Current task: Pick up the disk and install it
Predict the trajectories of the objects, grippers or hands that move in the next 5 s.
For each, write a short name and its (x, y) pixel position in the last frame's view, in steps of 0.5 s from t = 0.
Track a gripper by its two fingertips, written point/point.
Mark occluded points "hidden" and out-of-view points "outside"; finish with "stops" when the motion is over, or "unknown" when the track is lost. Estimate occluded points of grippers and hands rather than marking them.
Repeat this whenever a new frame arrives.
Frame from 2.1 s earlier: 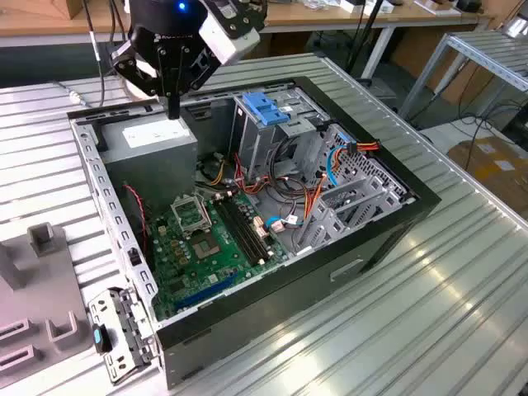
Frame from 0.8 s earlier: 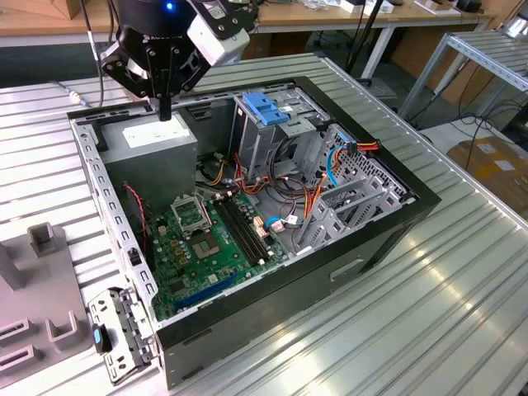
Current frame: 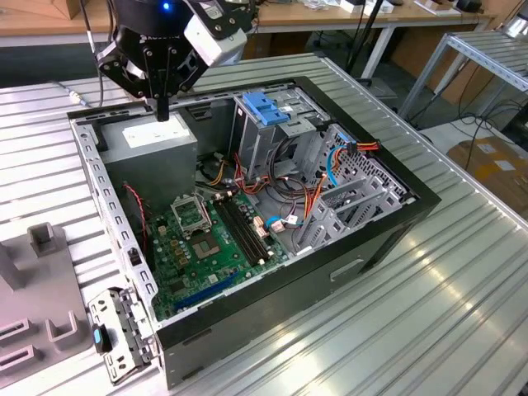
gripper: (164, 121)/(163, 121) (162, 121)/(161, 121) (160, 122)/(160, 122) (158, 122)/(157, 122) (156, 123)/(155, 123) (154, 123)/(153, 123) (152, 123)/(152, 123) (151, 124)/(150, 124) (149, 124)/(149, 124) stops

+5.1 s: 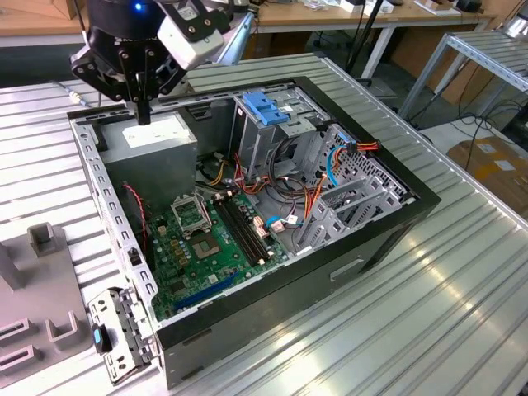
gripper: (146, 125)/(145, 125) (144, 125)/(144, 125) (142, 125)/(142, 125) (141, 126)/(140, 126) (140, 126)/(139, 126) (138, 126)/(137, 126) (136, 127)/(135, 127) (134, 127)/(133, 127) (132, 128)/(131, 128) (129, 128)/(128, 128) (121, 130)/(121, 130)

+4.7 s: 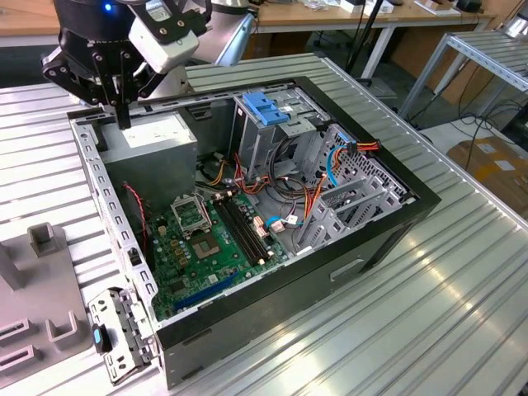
gripper: (126, 129)/(126, 129) (119, 130)/(119, 130) (114, 131)/(113, 132) (109, 133)/(108, 133) (102, 134)/(102, 134) (97, 135)/(97, 135) (93, 136)/(93, 136) (90, 137)/(89, 137) (85, 138)/(85, 138) (81, 139)/(80, 139) (76, 140)/(75, 140)

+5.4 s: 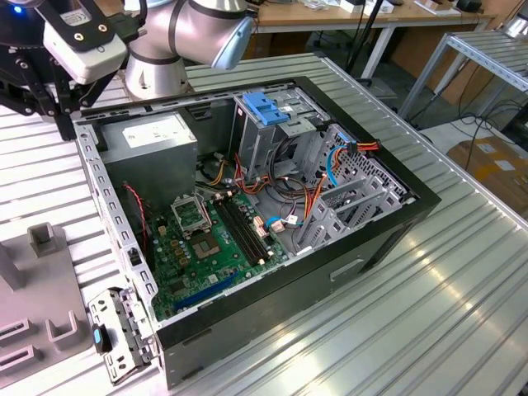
gripper: (72, 141)/(71, 141) (68, 142)/(67, 142) (62, 143)/(62, 143) (57, 144)/(57, 144) (51, 145)/(50, 145) (47, 146)/(46, 146) (40, 147)/(39, 148) (35, 149)/(34, 149) (30, 150)/(29, 150) (24, 151)/(24, 151) (17, 153)/(16, 153)

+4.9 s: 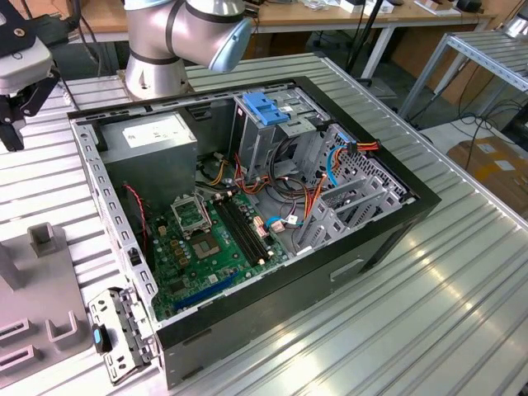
gripper: (18, 152)/(18, 152) (6, 155)/(6, 155) outside outside outside outside outside outside outside outside outside

